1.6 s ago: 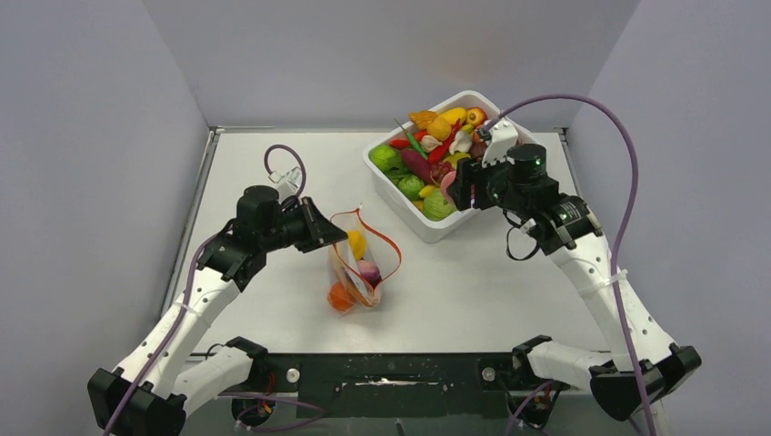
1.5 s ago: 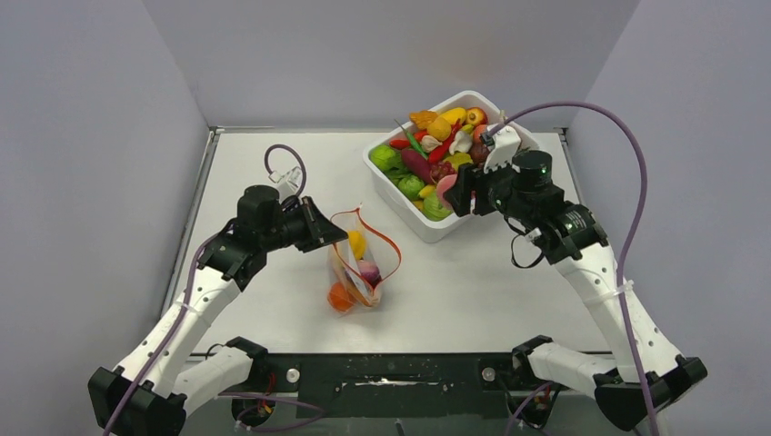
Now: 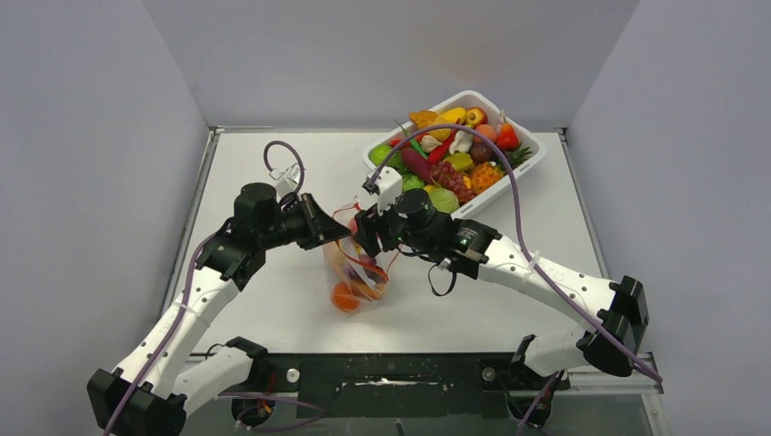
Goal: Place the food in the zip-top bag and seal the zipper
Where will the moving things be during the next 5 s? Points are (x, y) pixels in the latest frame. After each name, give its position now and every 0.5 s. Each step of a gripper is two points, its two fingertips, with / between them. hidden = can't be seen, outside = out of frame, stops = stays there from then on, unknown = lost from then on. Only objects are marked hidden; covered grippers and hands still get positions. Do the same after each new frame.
pink peach: (364, 229) (375, 249) (382, 263) stops
purple sweet potato: (417, 165) (417, 165) (417, 165) (417, 165) (417, 165) (417, 165) (417, 165) (418, 165) (419, 166) (401, 193) (377, 224)
robot's right gripper: (357, 235)/(374, 221) (361, 234)/(386, 215) (410, 191)/(432, 182) (449, 165)/(463, 161) (439, 163)/(449, 159) (405, 161)/(416, 152) (408, 164)/(416, 156) (412, 163)/(421, 155) (413, 162)/(423, 154) (397, 187)/(407, 181) (368, 221)/(376, 215)

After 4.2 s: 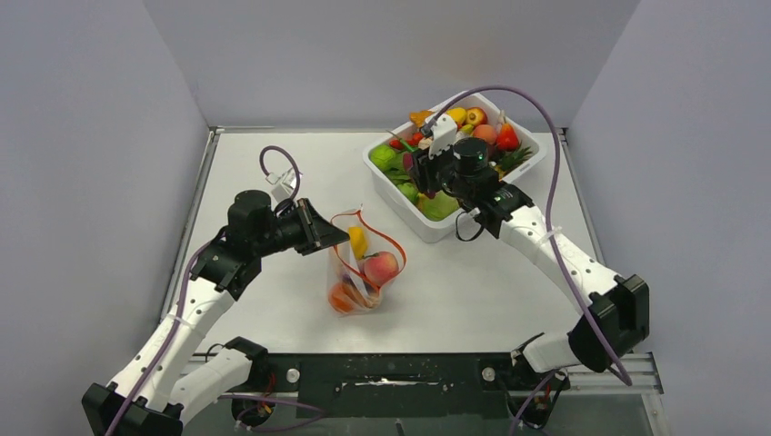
purple sweet potato: (418, 173) (388, 209) (369, 236) (370, 239) (368, 242) (367, 245) (368, 247) (369, 247) (366, 245) stops
robot's right gripper: (410, 169)/(420, 163) (382, 203)/(391, 197) (363, 229)/(371, 223) (362, 232)/(372, 228) (359, 230)/(371, 226) (359, 232)/(380, 224) (373, 237)/(381, 233) (367, 237)/(375, 233) (375, 238)/(384, 232) (379, 233)/(404, 219) (373, 239)/(396, 226)

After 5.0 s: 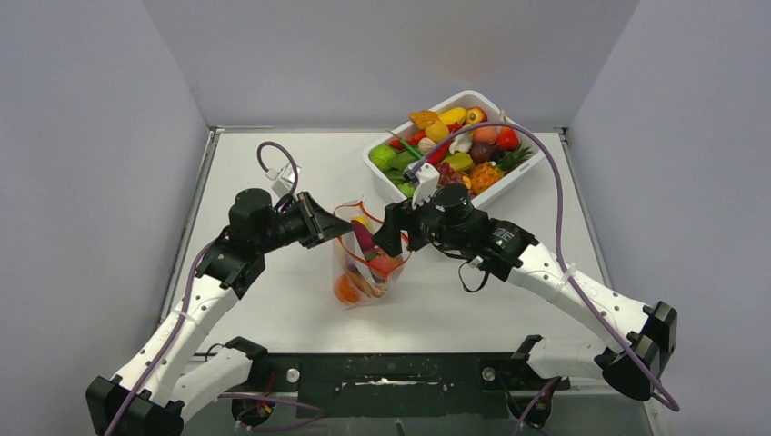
clear zip-top bag with red zipper: (367, 255) (364, 257) (368, 261) (400, 265) (409, 273) (412, 282) (411, 287) (412, 292) (395, 279) (378, 261) (379, 264)
pink peach: (385, 261) (383, 259) (386, 258) (410, 267) (416, 275) (416, 283) (415, 287) (414, 291) (420, 275) (414, 267) (413, 267)
purple sweet potato: (365, 240) (363, 239) (367, 240) (396, 247) (405, 255) (407, 263) (407, 265) (407, 267) (391, 265) (378, 254) (376, 256)
yellow bell pepper: (359, 232) (351, 237) (346, 246) (372, 262) (378, 272) (378, 281) (379, 282) (381, 283) (365, 281) (352, 267) (351, 270)
small orange fruit: (348, 288) (347, 290) (355, 294) (402, 312) (415, 324) (416, 332) (413, 335) (409, 338) (406, 320) (389, 293) (388, 292)
red onion: (370, 269) (367, 265) (370, 263) (395, 274) (401, 284) (401, 293) (400, 296) (401, 300) (393, 288) (385, 270) (384, 270)
long orange carrot: (360, 278) (360, 276) (366, 274) (397, 287) (406, 298) (408, 308) (407, 311) (407, 315) (389, 303) (372, 282) (370, 283)
robot's left gripper: (352, 225)/(352, 225) (350, 224)/(350, 224) (343, 224)/(347, 223) (331, 220)/(342, 229) (357, 226)/(364, 240) (370, 228)/(374, 245) (386, 217)/(387, 231) (402, 236)/(402, 236) (369, 234)/(369, 234) (360, 232)/(360, 232) (358, 240)/(358, 240)
robot's right gripper: (373, 240)/(394, 227) (344, 260)/(360, 247) (373, 247)/(373, 247) (404, 254)/(404, 254) (412, 274)/(412, 274) (411, 284)/(411, 284) (410, 294)/(410, 294) (409, 296)/(409, 296) (419, 288)/(418, 283) (407, 255)/(412, 238) (372, 239)/(376, 225)

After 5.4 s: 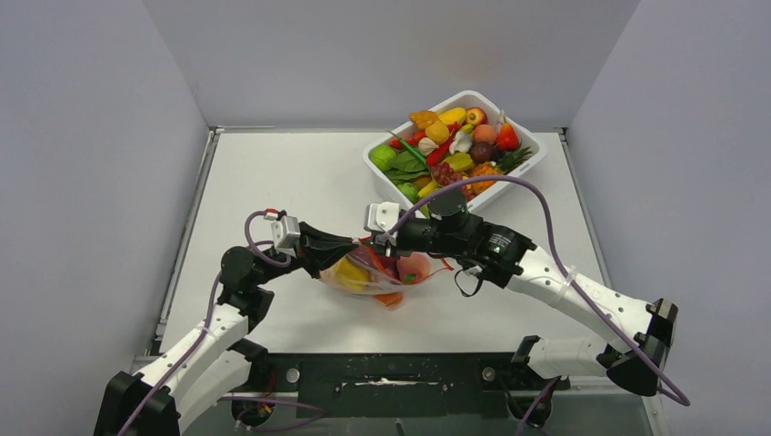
clear zip-top bag with red zipper: (381, 267) (381, 268) (380, 270) (380, 271) (383, 271) (388, 266) (377, 261) (366, 256) (354, 252) (340, 250) (335, 242)
pink peach: (413, 267) (412, 268) (412, 269) (412, 268) (415, 267) (417, 265) (406, 262) (395, 259) (382, 254) (365, 246) (357, 232)
purple sweet potato: (375, 259) (373, 261) (372, 263) (372, 263) (373, 263) (373, 258) (359, 252) (345, 246) (332, 241) (321, 238) (316, 227)
yellow bell pepper: (351, 273) (351, 274) (351, 276) (351, 278) (354, 279) (357, 273) (345, 267) (333, 261) (321, 256) (309, 253) (306, 245)
small orange fruit: (388, 293) (388, 293) (388, 294) (387, 294) (391, 294) (400, 291) (392, 289) (384, 287) (373, 284) (358, 281) (352, 273)
red onion: (384, 271) (384, 272) (384, 274) (384, 277) (386, 281) (390, 276) (377, 271) (365, 267) (352, 262) (338, 258) (335, 241)
long orange carrot: (369, 284) (369, 285) (368, 287) (366, 289) (365, 292) (369, 288) (362, 283) (354, 279) (345, 275) (333, 272) (328, 260)
robot's left gripper: (358, 242)/(358, 242) (358, 243)/(358, 243) (357, 245)/(357, 245) (355, 247)/(355, 247) (353, 242)/(353, 242) (346, 234)/(346, 234) (339, 232)/(339, 232) (335, 232)/(335, 232) (287, 203)/(287, 203) (283, 207)/(283, 207) (281, 200)/(284, 201)
robot's right gripper: (361, 240)/(362, 228) (355, 243)/(355, 231) (350, 253)/(350, 243) (354, 248)/(354, 245) (379, 243)/(379, 241) (420, 248)/(420, 245) (450, 256)/(451, 254) (455, 259)/(456, 257) (397, 274)/(397, 272) (390, 244)/(391, 242) (394, 236)/(410, 224)

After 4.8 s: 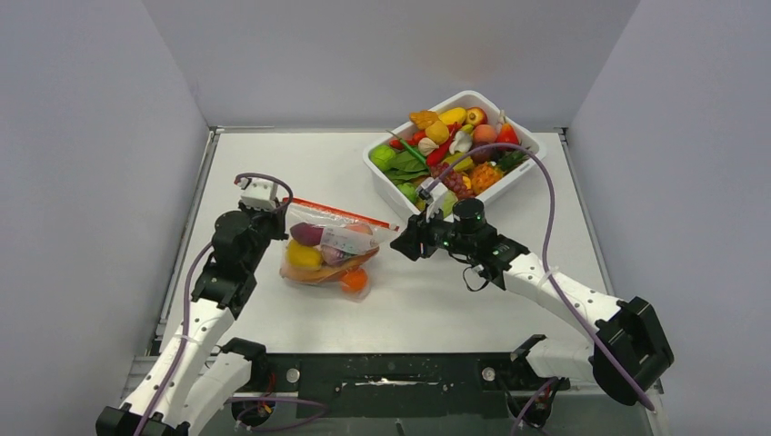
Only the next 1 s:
purple sweet potato: (313, 235) (322, 211) (322, 211)
yellow bell pepper: (304, 254) (310, 229) (310, 229)
small orange fruit: (353, 279) (349, 261) (349, 261)
red onion: (334, 252) (339, 222) (339, 222)
long orange carrot: (328, 270) (329, 242) (329, 242)
robot's left gripper: (285, 203)/(285, 203) (266, 187)/(292, 189) (287, 198)/(311, 200)
robot's right gripper: (391, 243)/(399, 236) (409, 213)/(436, 197) (451, 198)/(489, 199)

